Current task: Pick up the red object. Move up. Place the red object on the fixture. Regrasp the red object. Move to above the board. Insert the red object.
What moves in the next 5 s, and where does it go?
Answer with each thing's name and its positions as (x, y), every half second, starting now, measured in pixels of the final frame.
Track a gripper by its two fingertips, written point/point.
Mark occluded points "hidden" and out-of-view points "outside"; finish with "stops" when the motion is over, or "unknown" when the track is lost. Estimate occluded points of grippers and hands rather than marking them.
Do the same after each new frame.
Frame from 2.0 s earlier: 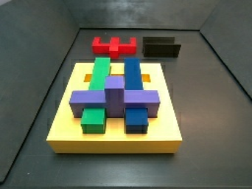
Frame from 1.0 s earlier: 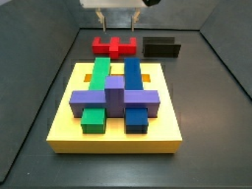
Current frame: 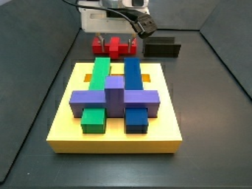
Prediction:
red three-pronged block: (114, 47) (114, 47) (114, 47) (113, 45) (114, 46) (114, 42) (113, 38) (113, 33) (126, 22) (136, 18) (147, 17)
robot gripper: (104, 52)/(129, 53) (102, 52)/(127, 53) (100, 54)/(125, 56) (107, 53)/(118, 54) (108, 54)/(119, 54) (107, 50)/(119, 51) (107, 46)/(119, 47) (106, 40)/(119, 41) (119, 27)/(132, 28) (130, 20)/(143, 21) (142, 16)/(156, 16)

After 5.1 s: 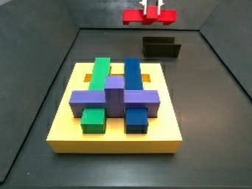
red three-pronged block: (149, 17) (159, 16) (164, 28) (163, 38) (164, 39) (164, 40) stops
robot gripper: (145, 15)/(159, 15) (156, 11)/(170, 11) (162, 24)/(174, 24) (160, 35)/(173, 35) (159, 36)/(177, 35) (159, 36)/(181, 35) (158, 36)/(185, 35) (160, 34)/(186, 31) (157, 30)/(185, 28) (158, 29)/(186, 28) (155, 30)/(183, 32)

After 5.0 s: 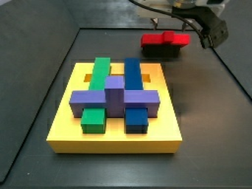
red three-pronged block: (165, 41) (165, 41) (165, 41) (165, 41) (165, 41) (165, 41) (166, 41) (165, 40) (164, 38) (163, 28) hidden
robot gripper: (155, 30)/(183, 32) (156, 32)/(182, 33) (155, 34)/(181, 34) (155, 36)/(180, 36) (155, 37)/(181, 37) (157, 37)/(179, 37) (162, 37)/(174, 37) (161, 37)/(173, 37) (160, 34)/(173, 34) (161, 24)/(174, 24) outside

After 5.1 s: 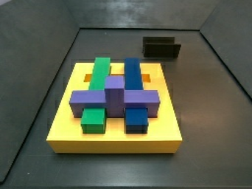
red three-pronged block: hidden hidden hidden (165, 1) (137, 2) (119, 20) (116, 44) (114, 49) (114, 54) (114, 58) (115, 59)
robot gripper: outside outside outside outside outside (108, 22)/(130, 22) (104, 36)/(126, 36) (103, 42)/(123, 42) (103, 47)/(123, 48) (104, 51)/(123, 52) (104, 52)/(124, 52)

